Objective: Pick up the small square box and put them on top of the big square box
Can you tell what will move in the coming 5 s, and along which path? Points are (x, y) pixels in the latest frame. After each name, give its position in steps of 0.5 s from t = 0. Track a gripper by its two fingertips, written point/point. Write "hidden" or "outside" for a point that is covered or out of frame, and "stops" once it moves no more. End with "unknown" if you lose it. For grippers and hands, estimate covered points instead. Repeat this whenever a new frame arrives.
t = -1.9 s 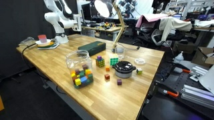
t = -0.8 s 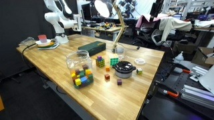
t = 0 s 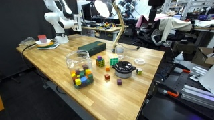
gripper: (149, 24)/(149, 29) (147, 34)/(150, 39) (146, 37)/(150, 41) (147, 53)/(155, 58) (146, 53)/(154, 58) (145, 60)/(153, 64) (143, 66)/(150, 70) (143, 66)/(149, 71) (139, 66)/(146, 71) (138, 65)/(144, 71) (138, 68)/(143, 73)

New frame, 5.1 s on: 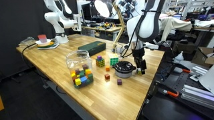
mini Rubik's cube: (139, 71) (140, 72) (137, 64) (132, 55) (126, 55) (125, 54) (114, 50) (111, 50) (111, 52) (112, 52) (113, 53)
gripper: (138, 68)/(143, 74) (139, 71)/(142, 74) (139, 70)/(140, 72) (131, 53)/(132, 55) (126, 55)/(127, 57) (125, 55)/(126, 57) (113, 47)/(114, 50) (110, 50)/(110, 53) (111, 51)/(111, 54) (112, 52)/(112, 55) (112, 53)/(112, 55)

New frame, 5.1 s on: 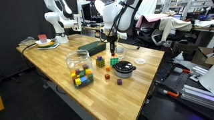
gripper: (113, 53)/(113, 55) (114, 53)/(114, 55) (114, 53)/(114, 56) (114, 52)/(115, 58) (113, 49)/(113, 56) (111, 47)/(112, 54) (110, 54)/(113, 61) (110, 54)/(113, 61) (107, 64)/(111, 72) (104, 69)/(109, 76) (103, 71)/(109, 78)

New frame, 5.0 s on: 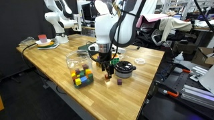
small red block: (107, 77) (107, 77) (107, 77) (107, 77) (107, 75) (104, 63) (102, 49) (101, 50) (100, 50) (98, 48) (98, 49)
gripper: (103, 71)/(109, 78) (104, 70)/(111, 76) (105, 72)/(111, 78) (107, 75)/(110, 78) (107, 75)/(109, 77) (104, 63)/(105, 65) (103, 46)/(103, 48) (102, 45)/(103, 47) (100, 50)/(100, 52) (99, 48)/(98, 50) (99, 48)/(98, 50)

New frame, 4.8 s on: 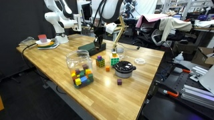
small red block: (98, 48) (99, 50) (99, 51) stops
gripper: (99, 48)/(98, 50) (100, 50)/(99, 51) (100, 51)/(99, 53) stops

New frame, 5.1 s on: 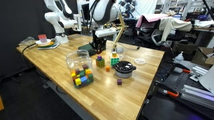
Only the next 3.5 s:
gripper: (100, 52)/(97, 53) (102, 54)/(99, 55) (101, 55)/(99, 56) (101, 55)/(98, 56) (103, 52)/(95, 55) (104, 49)/(94, 51) stops

